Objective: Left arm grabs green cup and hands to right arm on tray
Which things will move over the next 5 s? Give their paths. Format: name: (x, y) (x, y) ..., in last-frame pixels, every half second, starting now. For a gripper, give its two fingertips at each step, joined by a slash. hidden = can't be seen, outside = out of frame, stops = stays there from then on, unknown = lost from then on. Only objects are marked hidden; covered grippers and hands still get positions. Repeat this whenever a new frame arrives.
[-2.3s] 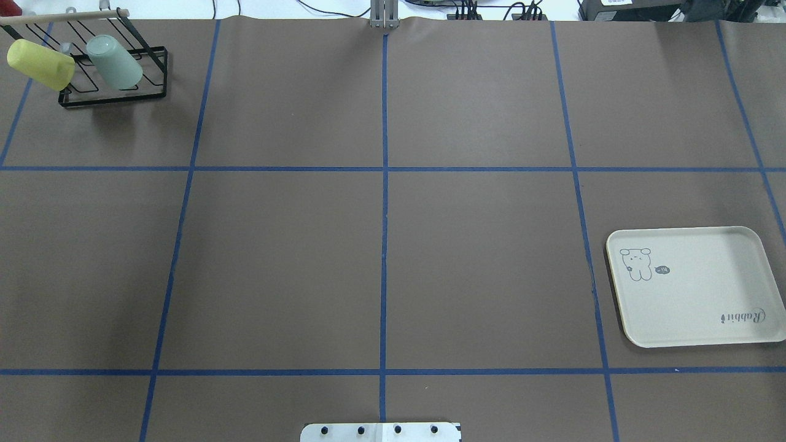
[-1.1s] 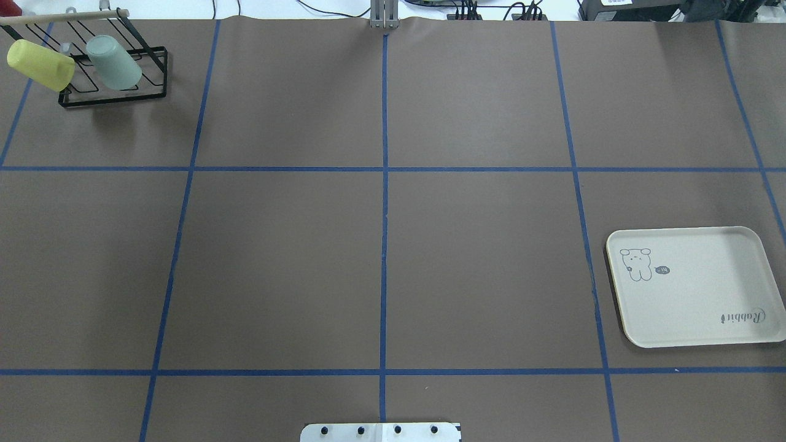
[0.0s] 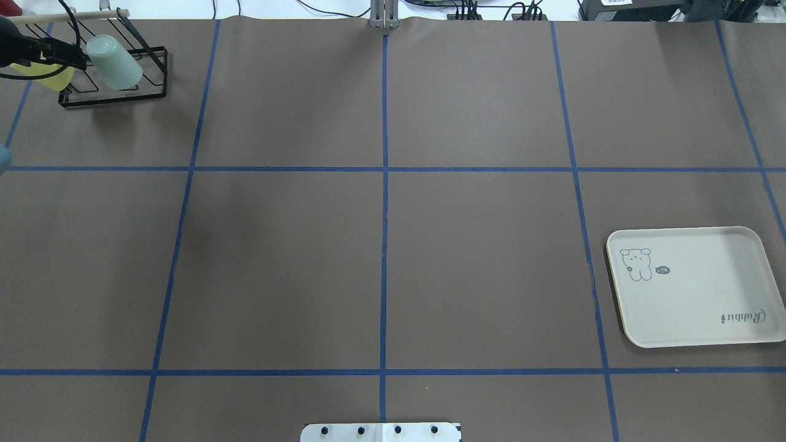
robot's left gripper: (33, 61)/(84, 64) (77, 68)/(123, 68) (82, 63)/(128, 62) (76, 54)/(124, 53) (80, 51)/(128, 50) (83, 51)/(129, 50) (85, 51)/(129, 51) (85, 53)/(129, 52) (88, 52)/(128, 51) (93, 50)/(126, 49) (90, 41)/(123, 40)

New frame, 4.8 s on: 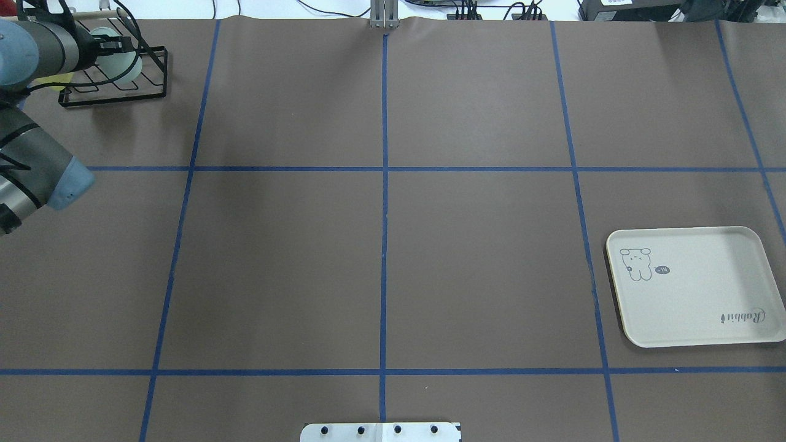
pale green cup: (115, 54) (108, 43) (91, 29) (75, 18) (59, 7) (82, 2) (136, 10) (193, 30) (228, 51) (262, 79) (296, 108)
robot's left gripper: (92, 44)/(125, 44) (83, 31)/(117, 30) (59, 15)/(94, 14) outside outside outside (111, 1)/outside (176, 41)/(192, 6) (209, 61)/(218, 19) (239, 86)/(247, 38) (277, 128)/(287, 77)
robot's right gripper: outside outside outside outside outside outside (724, 71)/(766, 73) (618, 61)/(652, 76) (545, 70)/(575, 87) (477, 93)/(500, 112) (433, 128)/(452, 147)

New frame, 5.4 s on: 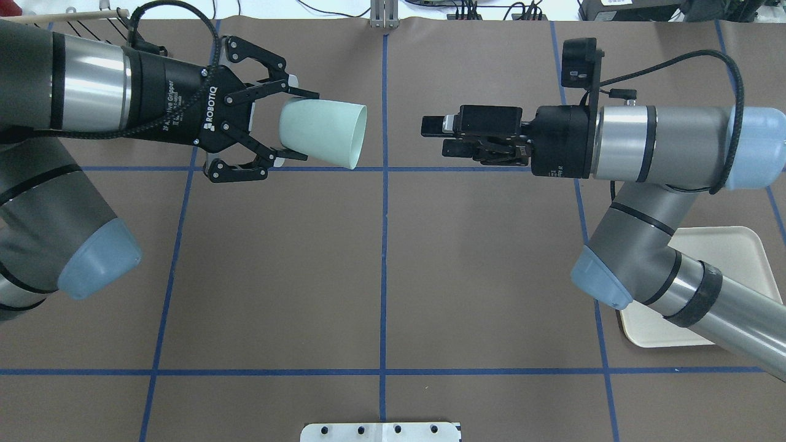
pale green cup: (323, 131) (328, 123) (335, 118) (343, 127) (353, 138) (363, 148) (366, 147) (368, 149) (370, 151) (373, 150) (377, 155)
robot's left gripper: (304, 151)/(314, 99) (313, 150)/(317, 96) (321, 147)/(322, 94) (329, 157)/(330, 103) (339, 169)/(340, 115) (348, 178)/(350, 124) (351, 178)/(353, 123) (354, 180)/(356, 126) (355, 180)/(358, 126) (358, 180)/(360, 125) (362, 185)/(364, 131)
robot's right gripper: (424, 127)/(443, 146) (419, 128)/(437, 146) (411, 135)/(428, 153) (408, 137)/(425, 154) (398, 144)/(415, 160) (395, 145)/(412, 160) (392, 151)/(406, 163) (389, 153)/(403, 165) (386, 158)/(396, 165) stops

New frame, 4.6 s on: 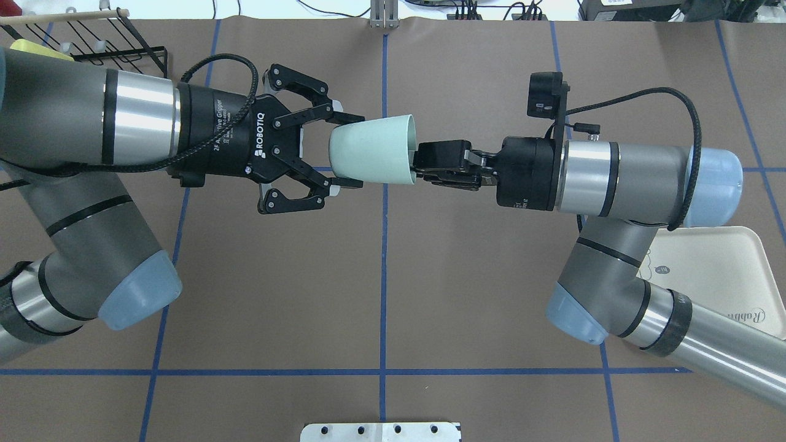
pale green cup: (373, 150) (377, 155) (376, 156) (376, 157) (376, 159) (387, 151) (429, 128) (498, 111) (562, 105) (629, 114) (665, 148)
robot's left gripper: (359, 181)/(361, 126) (362, 185)/(364, 131) (361, 185)/(363, 131) (361, 186)/(363, 131) (355, 196)/(358, 120) (356, 196)/(359, 120) (353, 192)/(358, 117) (341, 180)/(357, 109) (299, 161)/(322, 107) (258, 132)/(287, 88) (217, 108)/(253, 72)
robot's right gripper: (386, 158)/(394, 165) (386, 159)/(392, 164) (388, 160)/(391, 163) (390, 165)/(392, 166) (391, 166)/(392, 166) (399, 157)/(400, 157) (440, 125)/(440, 125) (510, 112)/(511, 112) (576, 104)/(578, 104) (643, 110)/(644, 110) (687, 140)/(688, 140)

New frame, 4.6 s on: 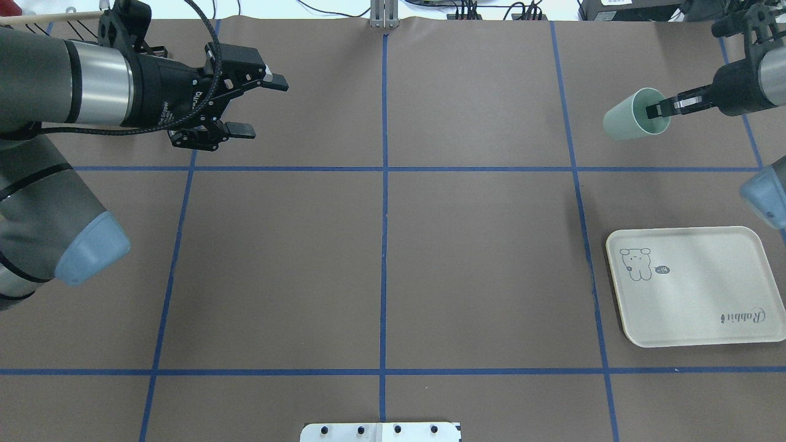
pale green cup: (636, 115) (668, 152) (700, 188) (727, 230) (716, 257) (711, 268) (707, 274) stops
robot's left gripper: (254, 129)/(283, 86) (212, 106)/(248, 70) (174, 90)/(214, 58) (156, 94)/(197, 67) (139, 101)/(180, 77) (118, 106)/(160, 84) (112, 108)/(154, 87) (94, 113)/(137, 93) (73, 116)/(116, 96) (8, 112)/(57, 103) outside
robot's right gripper: (649, 113)/(650, 113) (690, 144)/(691, 144) (715, 181)/(717, 180) (742, 224)/(744, 224) (728, 252)/(729, 251) (716, 264)/(717, 263) (708, 266)/(710, 265) (701, 268)/(723, 254) (721, 240)/(759, 220) (754, 213)/outside outside

